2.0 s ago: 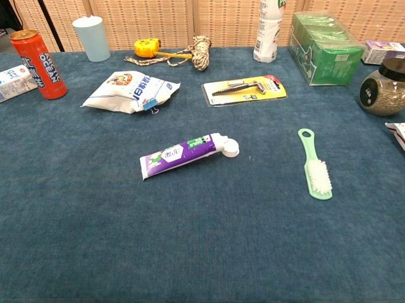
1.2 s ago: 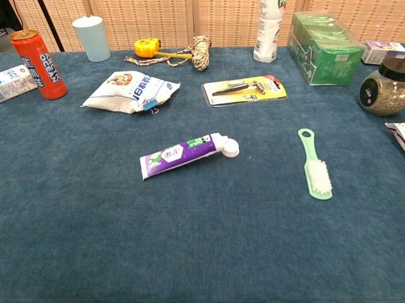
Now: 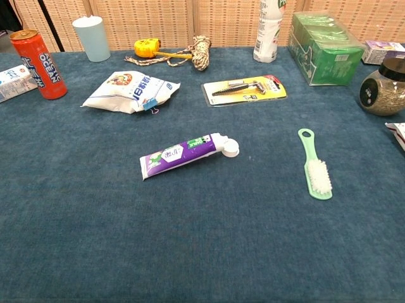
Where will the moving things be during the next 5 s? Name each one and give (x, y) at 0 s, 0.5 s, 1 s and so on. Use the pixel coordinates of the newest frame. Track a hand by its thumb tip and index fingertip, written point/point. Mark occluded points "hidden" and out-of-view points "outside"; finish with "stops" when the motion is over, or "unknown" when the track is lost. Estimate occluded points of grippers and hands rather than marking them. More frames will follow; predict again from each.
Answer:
purple toothpaste tube with white flip cap: (186, 153) (186, 153) (186, 153) (186, 153) (186, 153) (186, 153) (184, 141) (177, 130) (176, 128) (177, 128) (177, 133)
left robot hand: outside (62, 114)/(96, 53) (129, 134)/(155, 79) (175, 150)/(195, 101) (193, 159)/(207, 111) (199, 163)/(211, 116) (192, 146)/(206, 104) (176, 129)/(191, 91) (180, 131)/(192, 100) (191, 137)/(203, 111) (196, 145)/(209, 119)

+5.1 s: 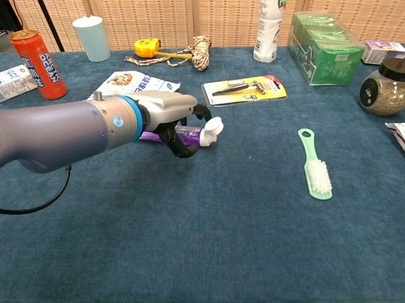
purple toothpaste tube with white flip cap: (177, 134) (178, 136) (178, 136) (178, 136) (177, 137) (176, 138) (172, 132) (162, 114) (153, 87) (165, 62) (189, 57)
left robot hand: (197, 148)/(209, 121) (186, 143)/(209, 112) (183, 146)/(204, 126) (181, 146)/(197, 130) (181, 145)/(195, 130) (181, 145)/(192, 131) (183, 137)/(193, 123) (172, 118)/(185, 104) (164, 91)/(180, 78) (176, 67)/(194, 53) (200, 63)/(219, 49)

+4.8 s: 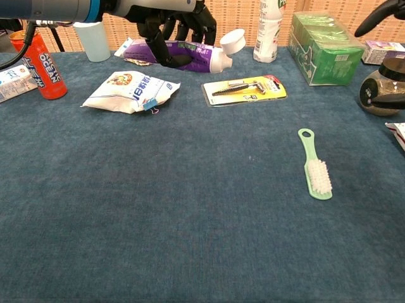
purple toothpaste tube with white flip cap: (179, 54) (204, 61) (218, 66) (223, 69) (223, 69) (223, 69) (221, 68) (217, 68) (197, 68) (188, 66) (190, 66)
left robot hand: (190, 59)/(209, 45) (215, 68)/(234, 55) (230, 72)/(247, 59) (235, 76)/(252, 63) (234, 77)/(251, 64) (234, 76)/(250, 63) (233, 74)/(249, 61) (229, 72)/(246, 59) (208, 71)/(222, 57) (199, 69)/(214, 55) (202, 68)/(216, 54)
right robot hand: (371, 102)/(356, 35) (337, 101)/(321, 15) (312, 106)/(294, 36) (299, 107)/(280, 29) (296, 113)/(280, 53) (294, 119)/(280, 68) (292, 123)/(279, 78) (293, 124)/(278, 73) (312, 105)/(303, 30) (325, 80)/(330, 14) (342, 33)/(341, 10)

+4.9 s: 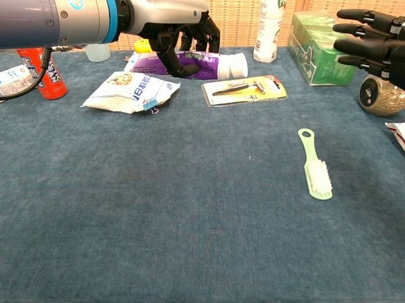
purple toothpaste tube with white flip cap: (187, 65) (198, 67) (222, 64) (233, 68) (225, 65) (227, 66) (232, 67) (239, 67) (244, 66) (246, 62) (242, 61)
left robot hand: (199, 68)/(213, 54) (210, 70)/(225, 56) (235, 67)/(250, 52) (246, 72)/(260, 56) (238, 68)/(251, 53) (240, 69)/(253, 54) (245, 71)/(257, 55) (252, 71)/(264, 54) (259, 69)/(270, 53) (260, 65)/(271, 48) (257, 64)/(268, 47)
right robot hand: (335, 44)/(338, 13) (362, 3)/(351, 1) (392, 0)/(362, 0) (398, 0)/(350, 0) (371, 0)/(320, 0) (351, 0)/(306, 0) (336, 0)/(296, 0) (331, 0)/(292, 0) (332, 0)/(292, 0) (338, 0)/(293, 0) (346, 0)/(299, 0)

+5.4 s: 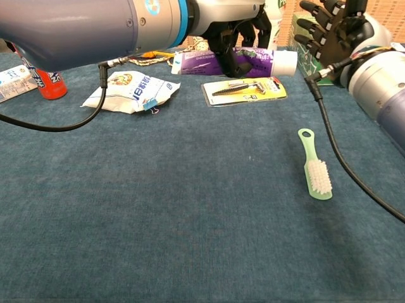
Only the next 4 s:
purple toothpaste tube with white flip cap: (235, 62) (216, 89) (203, 119) (205, 134) (210, 145) stops
left robot hand: (251, 66)/(262, 49) (230, 93)/(242, 77) (214, 122)/(227, 109) (181, 100)/(201, 82) (145, 66)/(171, 42) (56, 46)/(86, 25) outside outside outside
right robot hand: (360, 0)/(313, 0) (391, 0)/(343, 0) (403, 0)/(366, 0) (384, 10)/(378, 0) (358, 23)/(386, 0) (378, 54)/(396, 2) (404, 79)/(397, 35) outside outside

